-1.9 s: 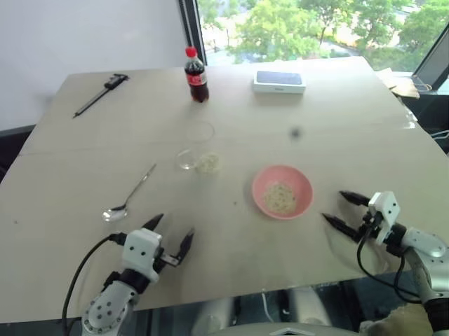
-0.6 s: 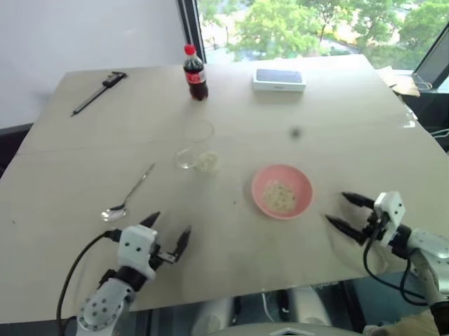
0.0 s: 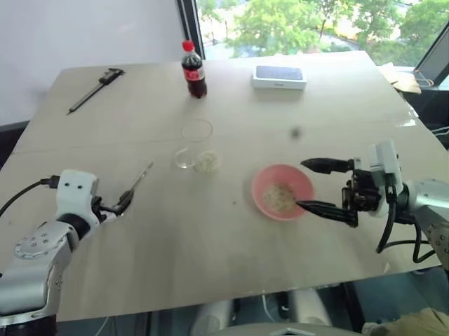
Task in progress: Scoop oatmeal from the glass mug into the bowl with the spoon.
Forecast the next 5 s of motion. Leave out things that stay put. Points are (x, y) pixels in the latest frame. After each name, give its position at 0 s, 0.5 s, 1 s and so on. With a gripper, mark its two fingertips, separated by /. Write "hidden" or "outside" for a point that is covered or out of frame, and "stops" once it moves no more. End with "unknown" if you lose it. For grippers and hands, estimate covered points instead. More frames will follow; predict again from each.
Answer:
metal spoon: (129, 194) (129, 194) (128, 192) (124, 113) (198, 112) (220, 121) (230, 120) (263, 103) (285, 90) (292, 85) (285, 84)
clear glass mug: (199, 148) (199, 148) (199, 148) (199, 148) (194, 147) (193, 147) (193, 147) (193, 147) (193, 147) (192, 147) (195, 159)
spoonful of oatmeal: (207, 162) (207, 162) (207, 162) (207, 162) (202, 162) hidden hidden (201, 162) (201, 162) (201, 162) (202, 176)
left gripper: (105, 189)/(133, 190) (122, 193)/(136, 195) (126, 194)/(132, 197) (122, 121)/(127, 123) (191, 119)/(195, 122) (214, 128)/(217, 132) (210, 134)/(215, 139) (172, 144)/(186, 150) (161, 152)/(176, 158) (162, 146)/(175, 152) (170, 144)/(176, 149)
right gripper: (295, 202)/(300, 163) (286, 200)/(291, 159) (281, 197)/(284, 154) (260, 167)/(267, 133) (223, 117)/(240, 104) (219, 95)/(230, 90) (231, 83)/(235, 81) (271, 66)/(275, 64) (296, 54)/(300, 52) (304, 51)/(308, 49) (297, 48)/(301, 46)

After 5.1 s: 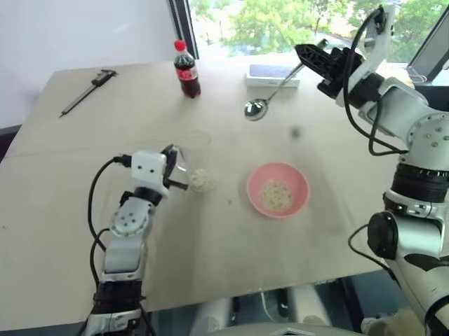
metal spoon: (283, 83) (240, 102) (241, 136) (242, 140) (251, 126) (258, 119) (264, 118) (275, 113) (274, 116) (280, 113) (287, 110)
clear glass mug: (196, 162) (221, 150) (236, 149) (239, 150) (242, 150) (243, 150) (243, 149) (245, 148) (245, 148) (247, 147) (246, 145)
spoonful of oatmeal: (202, 179) (221, 168) (233, 165) (236, 165) (238, 153) (241, 148) (245, 146) (250, 139) (253, 143) (253, 137) (253, 129)
left gripper: (173, 144)/(177, 148) (202, 129)/(205, 135) (217, 124)/(220, 128) (223, 125)/(224, 130) (225, 125)/(227, 129) stops
right gripper: (295, 47)/(299, 45) (239, 67)/(243, 64) (232, 112)/(235, 109) (236, 116)/(239, 113) (248, 98)/(252, 96) (257, 90)/(262, 88) (267, 87)/(270, 85) (282, 83)/(286, 81) (279, 86)/(283, 84) (291, 85)/(295, 83) (304, 85)/(308, 83)

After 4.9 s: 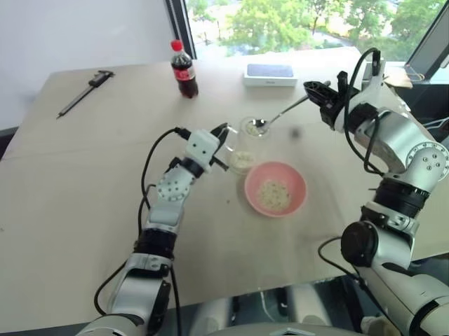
metal spoon: (286, 110) (288, 111) (290, 107) (305, 141) (303, 162) (290, 147) (259, 109) (242, 128) (237, 144) stops
clear glass mug: (247, 146) (244, 143) (238, 144) (227, 146) (223, 146) (222, 146) (226, 147) stops
spoonful of oatmeal: (253, 129) (254, 127) (258, 117) (275, 156) (277, 188) (275, 194) stops
left gripper: (227, 123)/(229, 127) (224, 120)/(227, 125) (217, 123)/(220, 127) (207, 125)/(210, 129) (203, 126)/(206, 130) (201, 127)/(204, 131) (206, 130)/(210, 134) (208, 131)/(211, 136) (203, 132)/(212, 139) (196, 138)/(210, 146) (168, 167)/(191, 180)
right gripper: (304, 85)/(307, 82) (307, 88)/(311, 85) (316, 87)/(318, 83) (324, 117)/(327, 113) (303, 135)/(307, 132) (287, 119)/(291, 115) (263, 73)/(267, 71) (245, 77)/(257, 75) (241, 81)/(257, 79) (255, 74)/(272, 72) (296, 128)/(315, 117)

